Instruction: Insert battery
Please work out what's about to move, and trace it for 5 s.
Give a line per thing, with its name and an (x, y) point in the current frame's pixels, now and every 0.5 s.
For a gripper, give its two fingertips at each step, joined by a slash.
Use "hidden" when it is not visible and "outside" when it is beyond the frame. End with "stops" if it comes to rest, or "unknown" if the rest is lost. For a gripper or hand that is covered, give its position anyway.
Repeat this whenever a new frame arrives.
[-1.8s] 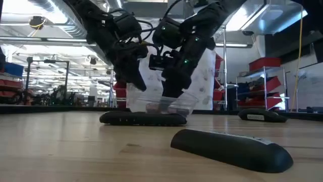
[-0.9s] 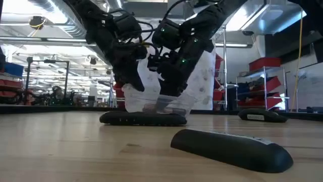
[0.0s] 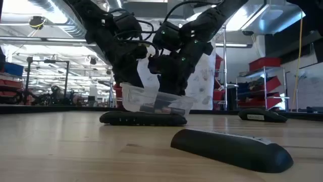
silver and black battery: (151, 109) (150, 109) (151, 109) (153, 110) (154, 110) (153, 108) (164, 62) (175, 59) (175, 55) (166, 51) (163, 48)
clear plastic container: (158, 102) (157, 102) (157, 102) (159, 102) (159, 102) (159, 102) (155, 104) (152, 106) stops
spare batteries: (171, 111) (170, 111) (171, 111) (172, 111) (173, 111) (173, 111) (164, 110) hidden hidden hidden hidden
left gripper: (143, 92)/(139, 92) (143, 92)/(139, 92) (143, 91)/(139, 91) (144, 90)/(140, 90) (144, 89)/(140, 89) (144, 90)/(140, 90) (136, 94)/(132, 94) (129, 86)/(125, 86) (129, 57)/(127, 63) (144, 26)/(143, 38) (156, 34)/(153, 46)
right gripper: (155, 110)/(161, 109) (151, 108)/(155, 110) (151, 108)/(156, 110) (152, 106)/(157, 107) (161, 103)/(166, 103) (156, 106)/(161, 109) (170, 69)/(168, 63) (183, 66)/(181, 60) (183, 63)/(182, 56) (172, 60)/(171, 54) (171, 59)/(170, 53)

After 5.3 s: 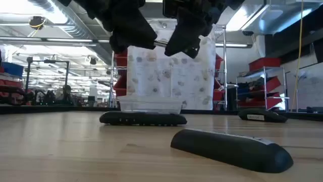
silver and black battery: (159, 43) (159, 43) (159, 43) (154, 49) (143, 74) (143, 100) (146, 109) (147, 109) (155, 110) (160, 111) (160, 112)
left gripper: (156, 36)/(153, 48) (153, 50)/(155, 39) (154, 48)/(157, 41) (148, 53)/(151, 47) (135, 76)/(139, 71) (134, 102)/(138, 97) (137, 111)/(141, 107) (138, 111)/(142, 107) (147, 113)/(151, 108) (152, 114)/(156, 110) (154, 114)/(158, 110)
right gripper: (168, 55)/(167, 49) (168, 55)/(167, 49) (168, 55)/(167, 49) (176, 59)/(176, 53) (196, 77)/(196, 72) (205, 91)/(203, 84) (203, 93)/(199, 84) (205, 108)/(200, 101) (194, 115)/(187, 108) (189, 119)/(181, 112) (189, 120)/(181, 113)

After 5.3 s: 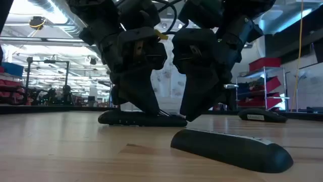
silver and black battery: (160, 112) (156, 123) (143, 133) hidden hidden (154, 174) (126, 160) (125, 114) (141, 98) (146, 107) (149, 112)
left gripper: (155, 114)/(158, 111) (157, 116)/(166, 109) (120, 94)/(131, 87) (92, 128)/(103, 116) (68, 176)/(81, 159) (118, 181)/(139, 168) (102, 171)/(125, 158) (113, 120)/(123, 112) (138, 97)/(142, 94) (142, 106)/(146, 103) (145, 111)/(149, 108)
right gripper: (190, 121)/(182, 113) (189, 120)/(181, 113) (190, 120)/(181, 113) (188, 119)/(180, 113) (185, 118)/(177, 112) (187, 119)/(179, 113) (188, 117)/(180, 112) (185, 100)/(179, 93) (185, 93)/(179, 85) (187, 96)/(180, 88) (187, 96)/(180, 88)

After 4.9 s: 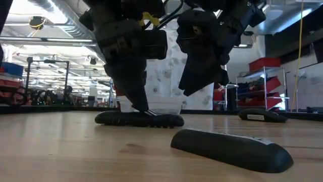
silver and black battery: (148, 112) (150, 112) (150, 112) (151, 113) (151, 112) (155, 114) (159, 115) (162, 113) (159, 113) (161, 116) (160, 116)
black remote control: (139, 119) (139, 119) (139, 119) (139, 119) (139, 119) (142, 120) (144, 120) stops
left gripper: (143, 112)/(147, 109) (152, 110)/(155, 105) (137, 99)/(140, 97) (139, 110)/(142, 108) (126, 106)/(129, 105) (134, 110)/(138, 109) (143, 115)/(147, 113) (147, 109)/(151, 107) (148, 109)/(151, 106) (156, 115)/(160, 112) (157, 113)/(161, 109)

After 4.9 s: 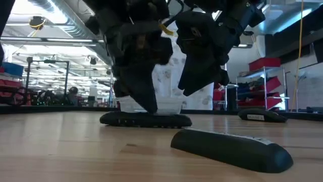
black remote control: (146, 120) (146, 120) (146, 120) (146, 120) (146, 120) (146, 120) (146, 120) (150, 120) (160, 121) (166, 121) (167, 121)
black battery cover with white label: (232, 150) (232, 150) (232, 150) (232, 150) (232, 150) (232, 150) (232, 150) (213, 144) (202, 126) (208, 98) (218, 77)
left gripper: (153, 113)/(156, 110) (174, 112)/(178, 107) (174, 88)/(177, 84) (148, 44)/(152, 40) (142, 34)/(144, 29) (136, 128)/(143, 123) (153, 141)/(159, 136) (176, 135)/(185, 125) (188, 126)/(198, 116) (203, 103)/(212, 92) (219, 83)/(225, 75)
right gripper: (186, 96)/(180, 88) (188, 97)/(181, 89) (194, 77)/(189, 69) (211, 23)/(207, 19) outside outside (320, 166)/(308, 148) (276, 163)/(256, 148) (248, 153)/(232, 141) (243, 127)/(234, 118) (256, 83)/(250, 77)

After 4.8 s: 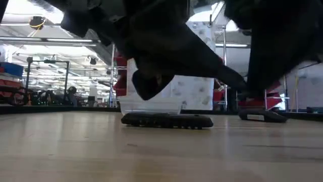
black remote control: (167, 121) (167, 121) (167, 121) (168, 121) (169, 121) (171, 121) (174, 121) (176, 120) (179, 120) (184, 119) (184, 119)
black battery cover with white label: (222, 74) (211, 84) (200, 98) (200, 110) (213, 116) (227, 123) (237, 126) (246, 128) (256, 130) (257, 130) (253, 131)
left gripper: (216, 76)/(223, 65) (217, 92)/(222, 85) (210, 106)/(215, 100) (204, 115)/(210, 111) (198, 116)/(205, 111) (191, 117)/(199, 110) (191, 120)/(200, 113) (192, 123)/(201, 116) (193, 127)/(203, 120) (211, 117)/(211, 108) (213, 109)/(221, 96)
right gripper: (255, 98)/(248, 90) (250, 75)/(246, 70) (239, 67)/(235, 63) (233, 55)/(230, 53) (228, 53)/(225, 51) (223, 51)/(220, 48) (237, 63)/(233, 60) (255, 78)/(251, 75) (274, 94)/(269, 90) (274, 97)/(270, 94) (280, 114)/(269, 108)

